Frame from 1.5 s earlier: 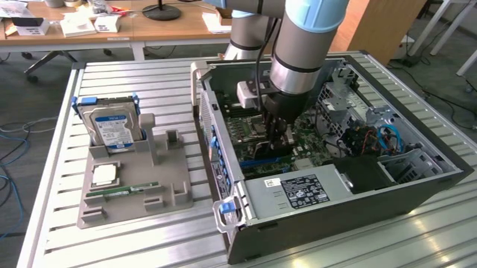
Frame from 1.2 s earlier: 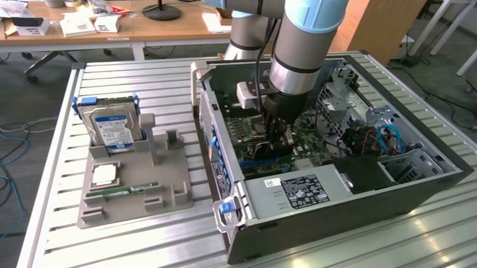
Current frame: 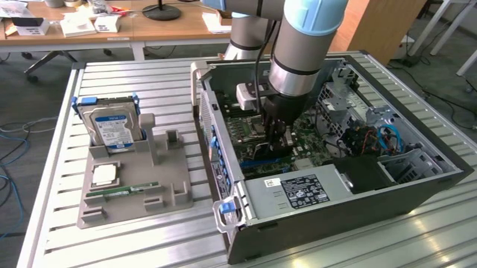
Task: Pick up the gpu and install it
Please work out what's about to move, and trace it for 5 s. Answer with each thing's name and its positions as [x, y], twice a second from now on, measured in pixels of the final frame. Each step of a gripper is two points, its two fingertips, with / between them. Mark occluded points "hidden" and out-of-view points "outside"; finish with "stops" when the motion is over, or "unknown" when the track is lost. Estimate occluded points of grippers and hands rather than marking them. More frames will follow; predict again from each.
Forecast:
gripper: [267, 145]/[270, 151] [267, 145]/[270, 151] [267, 145]/[270, 151] [267, 143]/[270, 152] [267, 142]/[271, 151] [269, 138]/[272, 146] [270, 133]/[274, 142] [271, 128]/[275, 137] [273, 124]/[276, 133] stops

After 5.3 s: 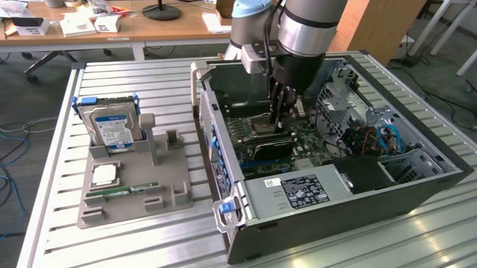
gripper: [273, 121]/[277, 130] [273, 121]/[277, 130] [275, 125]/[275, 126] [275, 126]/[275, 126] [275, 126]/[275, 126] [274, 125]/[274, 125] [272, 124]/[272, 124] [271, 124]/[271, 124] [269, 125]/[269, 126] [269, 128]/[269, 128] [268, 130]/[268, 131]

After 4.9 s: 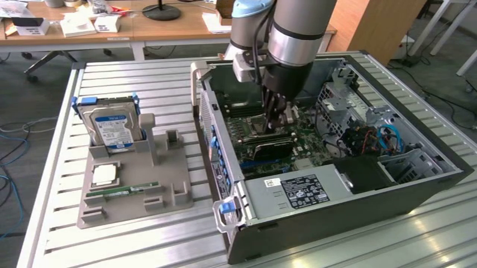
gripper: [268, 130]/[268, 130] [267, 132]/[267, 132] [267, 132]/[267, 132] [266, 133]/[266, 133] [265, 136]/[265, 136] stops

